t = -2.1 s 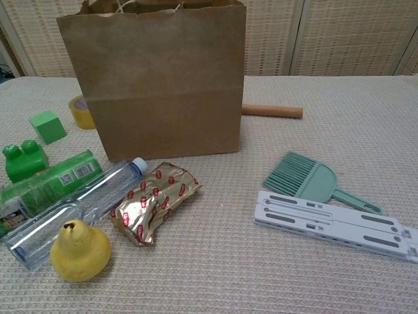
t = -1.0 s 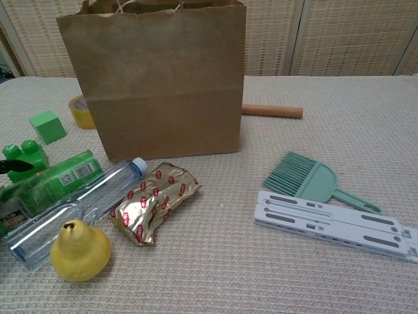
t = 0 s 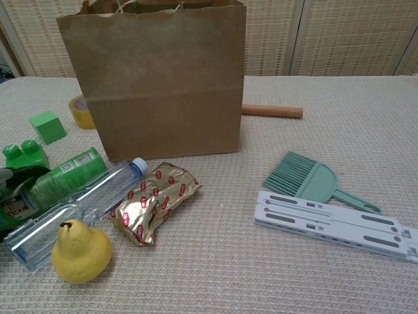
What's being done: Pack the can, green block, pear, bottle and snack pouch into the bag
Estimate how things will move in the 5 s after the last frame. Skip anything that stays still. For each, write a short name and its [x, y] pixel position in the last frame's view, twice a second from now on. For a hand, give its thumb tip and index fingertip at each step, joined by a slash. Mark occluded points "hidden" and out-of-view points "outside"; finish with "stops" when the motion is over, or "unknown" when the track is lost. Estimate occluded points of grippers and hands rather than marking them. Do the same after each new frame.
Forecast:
green chip can: [47, 188] [45, 185] [22, 133] [16, 49] [56, 0] [170, 5] [182, 0] [186, 0] [195, 0] [193, 7] hidden
brown paper bag: [160, 77] [160, 77] [160, 77] [160, 77] [160, 77] [165, 78] [171, 73] [172, 74] [171, 77] stops
five-fingered robot hand: [10, 234]/[50, 172] [14, 225]/[42, 167] [3, 216]/[27, 158] outside [59, 0]/[72, 0] [131, 21]/[145, 0] [137, 7]/[155, 0] [138, 1]/[159, 0] [145, 3]/[167, 0] [137, 2]/[170, 0] [123, 0]/[157, 0]

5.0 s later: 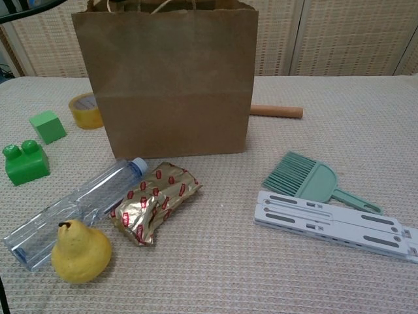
green studded toy block: [26, 163] [26, 163] [26, 163] [26, 163] [26, 163] [26, 163] [26, 163] [26, 163] [14, 171] [4, 153] [2, 122]
five-fingered robot hand: [123, 0]/[157, 0] outside outside [0, 139]/[30, 102] [9, 170]/[54, 134] [18, 173]/[57, 135] [16, 177]/[51, 141] [14, 180]/[50, 145] [5, 181]/[30, 154] [0, 159]/[13, 136] [0, 128]/[6, 101]

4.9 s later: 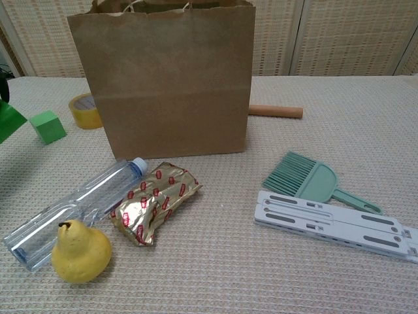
five-fingered robot hand: [0, 128]/[6, 101] outside outside [158, 8]/[180, 0] outside outside outside [0, 232]/[15, 205] [0, 266]/[20, 238] [13, 283]/[84, 257] [42, 277]/[121, 251]

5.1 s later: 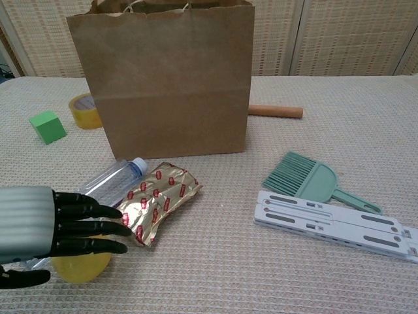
yellow pear: [81, 253] [81, 253] [64, 254] [31, 195] [15, 68] hidden hidden [181, 19] [183, 3] [193, 0] [206, 0]
five-fingered robot hand: [49, 275]/[126, 249] [60, 285]/[127, 258] [48, 276]/[92, 267] [22, 212]/[50, 204] [0, 128]/[19, 114] outside outside [191, 9]/[196, 0] [187, 0]/[199, 0] [199, 0]/[212, 0] [221, 5]/[229, 0]

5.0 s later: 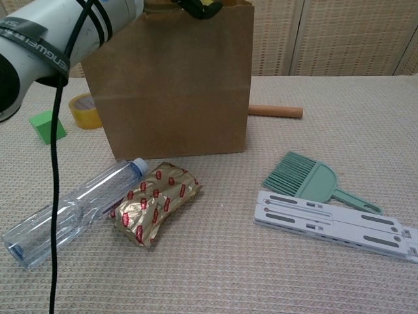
clear plastic bottle: [73, 212] [73, 212] [73, 212] [73, 212] [73, 212] [73, 212] [72, 211] [68, 206] [66, 203] [65, 204] [54, 210]
five-fingered robot hand: [221, 5]/[229, 0] [191, 0]/[212, 0] outside outside [4, 237]/[54, 236] [32, 267]/[105, 267] [41, 237]/[111, 242] [58, 202]/[122, 207] [59, 181]/[120, 184] [52, 180]/[112, 183] [38, 198]/[102, 204]

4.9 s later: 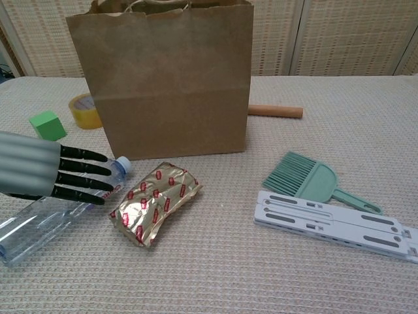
clear plastic bottle: [56, 209] [37, 212] [26, 218] [24, 111] hidden hidden [140, 0] [139, 0] [134, 0] [135, 1] [126, 8]
five-fingered robot hand: [41, 197]/[104, 201] [24, 209]/[90, 221] [10, 213]/[73, 223] [22, 114]/[52, 107] outside outside [160, 8]/[163, 0] [157, 17]/[163, 0] [156, 9]/[160, 0] outside outside

